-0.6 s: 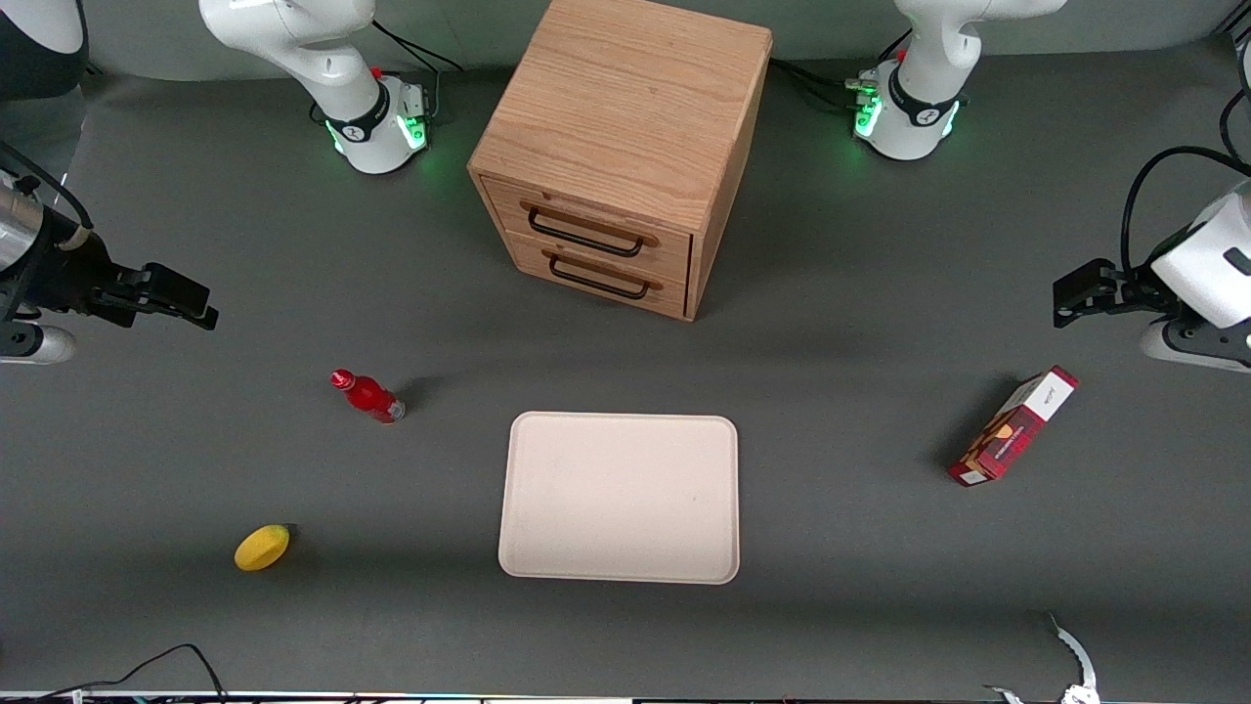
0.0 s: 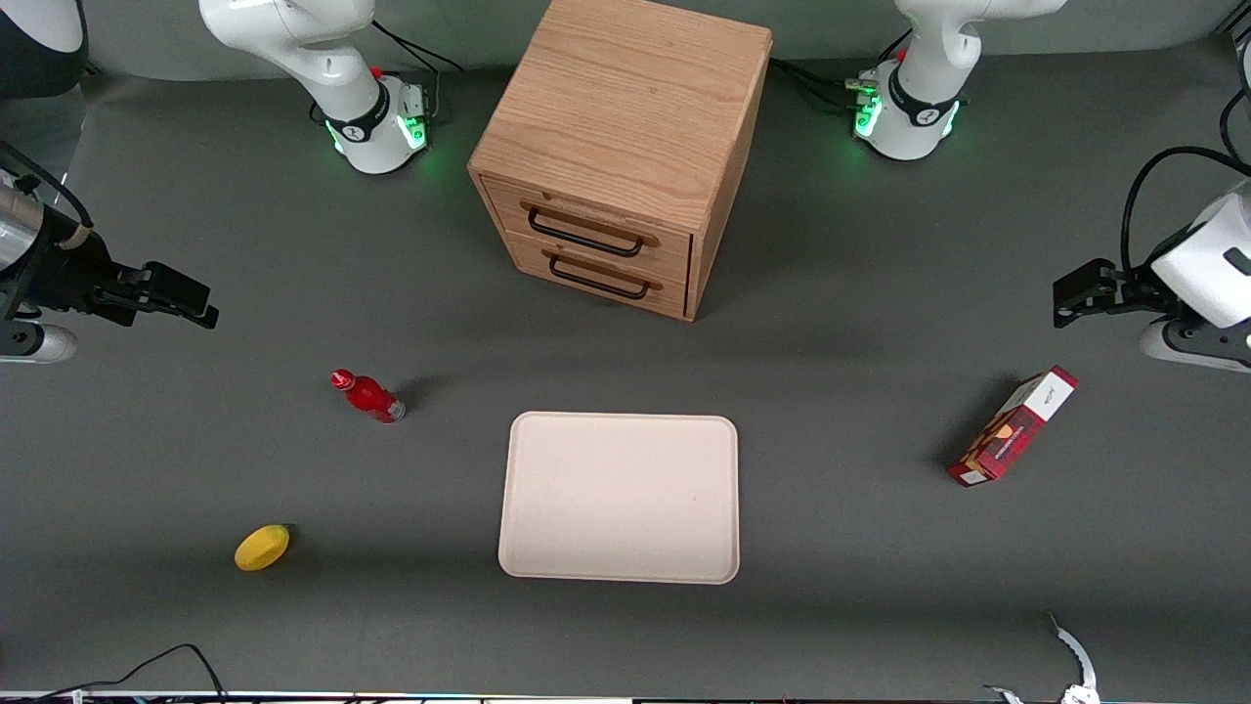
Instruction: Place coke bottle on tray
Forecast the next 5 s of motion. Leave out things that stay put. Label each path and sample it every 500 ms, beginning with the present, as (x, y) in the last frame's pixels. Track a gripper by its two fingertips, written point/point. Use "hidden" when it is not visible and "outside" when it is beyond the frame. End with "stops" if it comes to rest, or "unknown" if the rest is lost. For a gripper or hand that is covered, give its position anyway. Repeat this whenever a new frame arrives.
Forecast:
red coke bottle: (368, 397) (368, 397) (368, 397) (368, 397) (368, 397) (367, 397) (364, 397) (361, 397) (344, 391) (323, 384) (316, 384)
gripper: (137, 319)/(213, 321) (159, 329)/(234, 330) (253, 403)/(320, 402) (303, 401)/(363, 398) (307, 389)/(365, 381) (312, 384)/(367, 375) (330, 380)/(354, 376) (332, 380)/(351, 377) (279, 363)/(301, 359) (208, 332)/(234, 328) (277, 358)/(303, 353)

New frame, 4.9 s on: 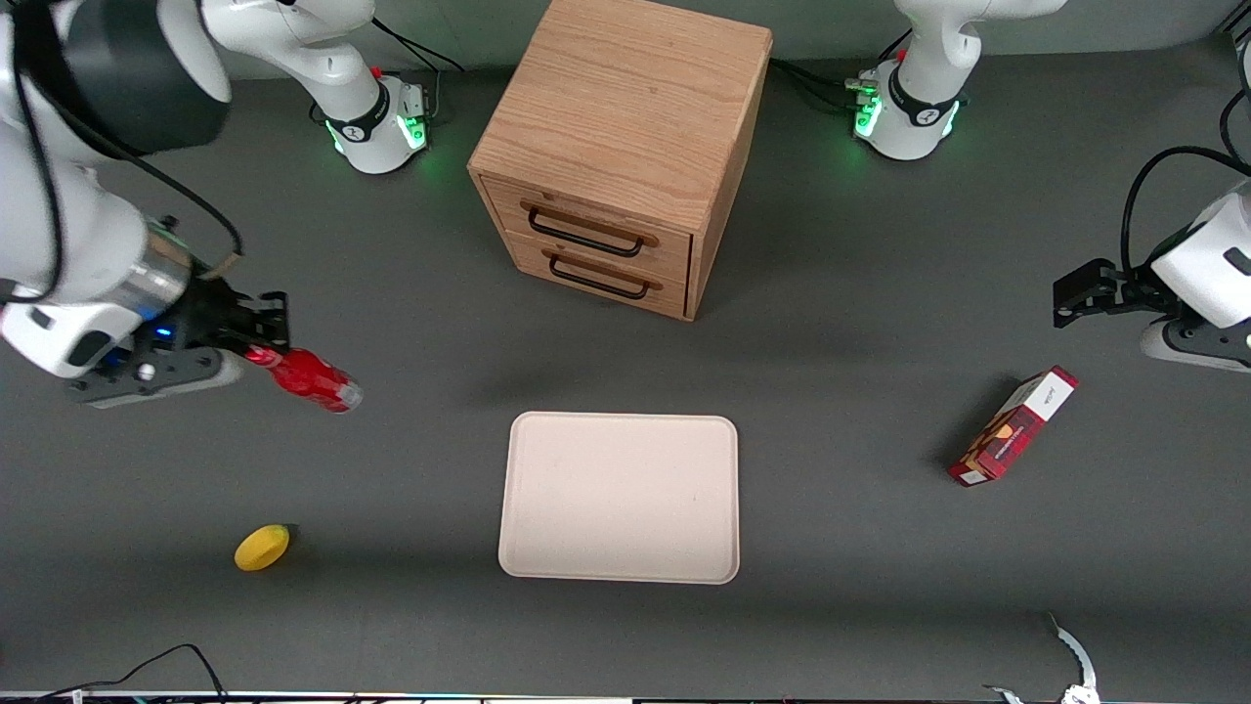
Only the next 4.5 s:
red coke bottle: (305, 377) (376, 423) (447, 469) (518, 515) (522, 520) stops
gripper: (257, 352)/(283, 347) (383, 432)/(407, 426) (467, 483)/(489, 477) (489, 498)/(509, 491) (493, 502)/(513, 496) (479, 507)/(525, 492) (468, 512)/(528, 493) (400, 484)/(467, 466) (261, 415)/(334, 401) (135, 359)/(212, 345)

